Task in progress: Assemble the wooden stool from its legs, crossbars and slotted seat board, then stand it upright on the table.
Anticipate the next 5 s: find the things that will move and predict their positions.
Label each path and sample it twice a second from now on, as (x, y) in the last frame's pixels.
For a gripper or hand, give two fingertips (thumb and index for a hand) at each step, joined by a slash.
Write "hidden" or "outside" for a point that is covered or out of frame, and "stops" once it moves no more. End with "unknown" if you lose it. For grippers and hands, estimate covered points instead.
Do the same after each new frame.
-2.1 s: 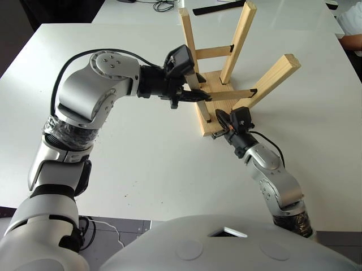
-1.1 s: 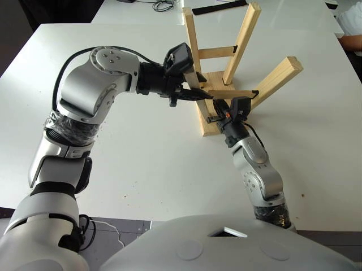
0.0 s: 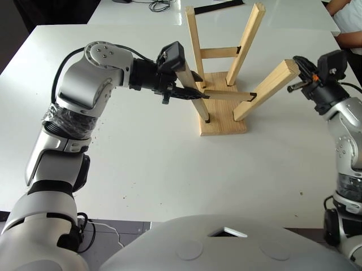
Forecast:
wooden stool: (228, 80) (224, 82) (219, 84) (213, 88) (209, 89) (205, 90) (199, 92) (196, 92) (197, 89) stops
left gripper: (203, 81)/(209, 97) (201, 84)/(206, 100) (199, 88)/(203, 103) (193, 93)/(197, 109) (190, 94)/(193, 111) (185, 95)/(188, 112) (179, 98)/(182, 115) (176, 95)/(180, 114) (163, 68)/(177, 86) (134, 19)/(163, 25) (139, 0)/(151, 0)
right gripper: (293, 59)/(294, 56) (288, 67)/(289, 65) (283, 76)/(284, 73) (287, 79)/(288, 77) (267, 88)/(268, 85) (253, 93)/(254, 90) (252, 95)/(254, 92) (257, 88)/(259, 85) (260, 62)/(262, 59) (248, 29)/(250, 25) (248, 2)/(250, 1)

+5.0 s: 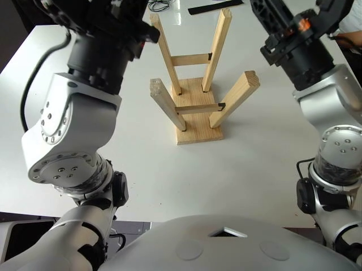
wooden stool: (197, 89) (199, 89) (199, 88) (198, 87) (196, 86) (195, 90) (190, 99) (190, 97) (191, 101) (195, 118) (195, 120)
left gripper: (141, 0)/(150, 0) (166, 26)/(169, 25) (171, 37)/(172, 34) (140, 41)/(141, 38) (96, 72)/(97, 69) (180, 136)/(181, 134) (167, 131)/(168, 130) (170, 133)/(171, 131) (171, 132)/(172, 130) (155, 120)/(156, 118) (127, 115)/(128, 113)
right gripper: (248, 0)/(251, 0) (228, 20)/(229, 18) (224, 28)/(226, 25) (251, 27)/(252, 23) (287, 38)/(288, 36) (215, 106)/(215, 108) (204, 131)/(204, 133) (215, 98)/(215, 100) (221, 91)/(221, 92) (224, 133)/(224, 135) (247, 132)/(247, 134)

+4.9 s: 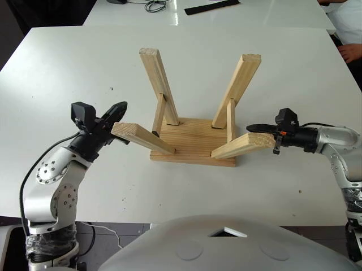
wooden stool: (195, 120) (195, 120) (195, 120) (195, 119) (195, 119) (198, 115) (211, 99) (205, 107) (201, 108) (204, 108) (201, 112)
left gripper: (126, 104)/(126, 102) (132, 144)/(133, 142) (145, 148)/(146, 148) (152, 151)/(153, 152) (151, 152)/(151, 154) (149, 150)/(150, 152) (149, 131)/(149, 133) (146, 124)/(147, 126) (144, 130)/(145, 132) (135, 112)/(141, 121) (131, 137)/(136, 147)
right gripper: (246, 127)/(247, 129) (249, 146)/(249, 148) (241, 158)/(241, 159) (236, 163)/(236, 165) (237, 160)/(237, 162) (240, 156)/(240, 159) (256, 148)/(256, 151) (260, 138)/(260, 141) (256, 135)/(256, 138) (253, 133)/(254, 148) (257, 140)/(257, 158)
human hand: (342, 46)/(337, 49) (342, 45)/(337, 49) (345, 51)/(341, 55) (347, 55)/(343, 59) outside outside outside outside outside outside outside

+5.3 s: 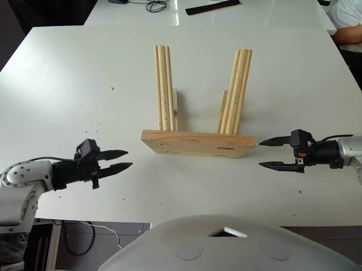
wooden stool: (200, 114) (200, 114) (200, 114) (201, 114) (200, 110) (197, 103) (212, 59) (212, 56) (213, 53) (213, 51) (212, 50)
left gripper: (128, 152)/(132, 163) (150, 143)/(158, 158) (154, 144)/(161, 158) (158, 145)/(163, 159) (159, 148)/(163, 160) (158, 153)/(162, 165) (165, 106)/(167, 97) (142, 84)/(144, 76) (120, 62)/(120, 55) (102, 45)/(96, 31) (97, 28)/(99, 4)
right gripper: (259, 144)/(259, 164) (242, 144)/(242, 165) (240, 144)/(239, 162) (238, 143)/(236, 159) (243, 137)/(241, 151) (260, 124)/(258, 136) (285, 48)/(290, 34) (278, 46)/(282, 33) (271, 44)/(274, 32) (264, 45)/(268, 27) (261, 30)/(283, 9)

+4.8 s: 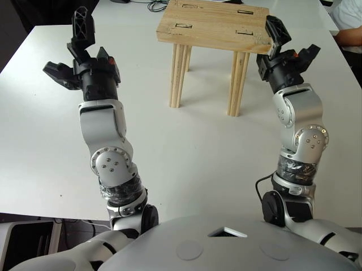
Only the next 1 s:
left gripper: (102, 47)/(82, 7) (90, 0)/(124, 0) outside
right gripper: (260, 50)/(268, 16) (264, 0)/(305, 0) outside

